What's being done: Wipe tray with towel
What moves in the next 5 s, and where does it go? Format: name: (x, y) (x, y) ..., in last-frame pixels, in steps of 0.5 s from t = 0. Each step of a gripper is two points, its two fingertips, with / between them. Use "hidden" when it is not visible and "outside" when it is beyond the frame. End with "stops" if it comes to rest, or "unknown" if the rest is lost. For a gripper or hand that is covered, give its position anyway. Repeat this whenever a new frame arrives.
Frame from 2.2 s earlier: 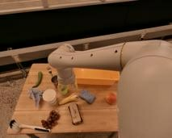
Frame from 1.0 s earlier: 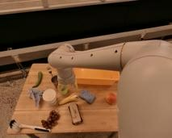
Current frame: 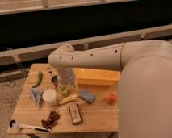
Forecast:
blue-gray crumpled towel: (36, 96) (36, 96) (36, 96) (36, 96) (36, 96) (36, 97) (37, 98) (38, 95) (42, 85) (51, 75) (64, 72)
robot's right gripper: (60, 90)/(76, 88) (58, 90)/(75, 88) (43, 87)/(60, 82) (31, 88)/(47, 81) (27, 97)/(43, 90) (25, 99)/(40, 92) (32, 100)/(37, 97) (35, 95)/(36, 94) (37, 84)/(38, 84) (47, 71)/(48, 70) (62, 69)/(63, 69)

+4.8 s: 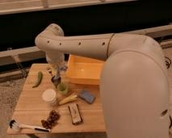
blue-gray crumpled towel: (59, 72) (71, 72) (74, 72) (76, 72) (77, 73) (78, 73) (83, 75) (90, 76) (96, 76) (98, 75) (96, 74)
robot's right gripper: (56, 68)/(57, 68) (67, 70)/(68, 70) (71, 70)/(72, 70) (72, 70)/(73, 69) (74, 70)/(75, 70) (73, 70)/(74, 70) (79, 74)/(80, 74) (85, 76)/(86, 76) (94, 76)/(95, 76) (101, 73)/(102, 73) (93, 70)/(94, 70)

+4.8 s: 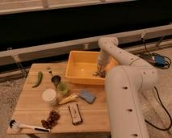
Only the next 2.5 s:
blue-gray crumpled towel: (100, 74) (90, 74) (81, 74) (79, 75) (83, 75) (87, 75)
robot's right gripper: (97, 71)/(98, 71) (87, 70)/(88, 70) (76, 73)/(77, 73) (76, 75)/(77, 75) (85, 77)/(86, 77) (81, 74)/(92, 75)

